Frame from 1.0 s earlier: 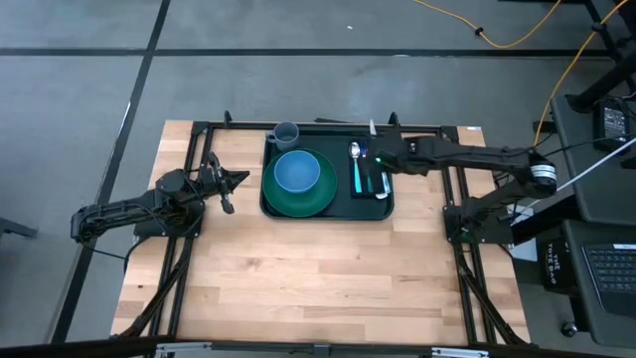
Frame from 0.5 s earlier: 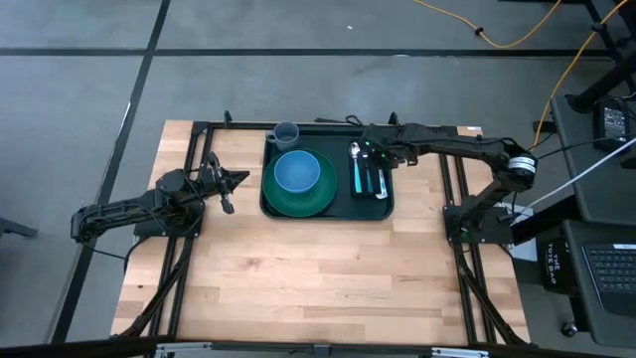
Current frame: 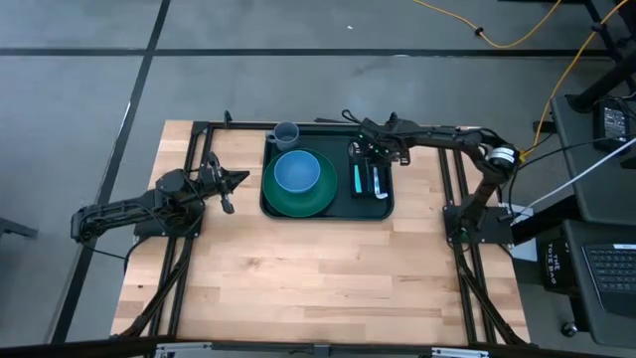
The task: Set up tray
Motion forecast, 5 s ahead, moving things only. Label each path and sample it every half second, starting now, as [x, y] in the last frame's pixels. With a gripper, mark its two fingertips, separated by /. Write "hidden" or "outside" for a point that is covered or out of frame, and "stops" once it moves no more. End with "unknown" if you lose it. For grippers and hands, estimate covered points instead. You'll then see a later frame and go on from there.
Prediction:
robot's right gripper: [375, 165]/[375, 165] [376, 167]/[377, 167] [376, 168]/[377, 168] [376, 168]/[377, 168] [375, 167]/[377, 167] [376, 166]/[377, 166] [374, 166]/[379, 166] [376, 156]/[381, 155] [377, 161]/[378, 160] [375, 185]/[375, 185] [385, 195]/[385, 195]

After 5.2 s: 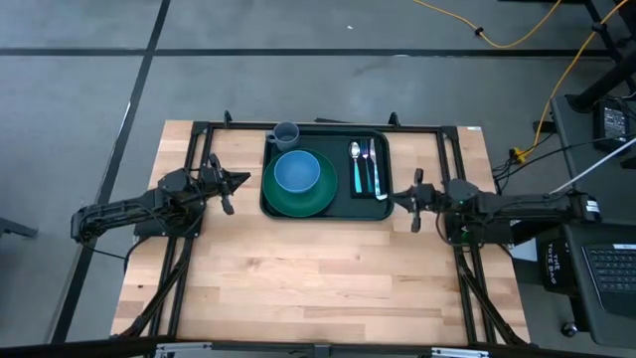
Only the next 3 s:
robot's right gripper: [387, 196]/[387, 196] [388, 194]/[388, 194] [388, 194]/[388, 194] [399, 223]/[399, 223] [406, 233]/[406, 232] stops

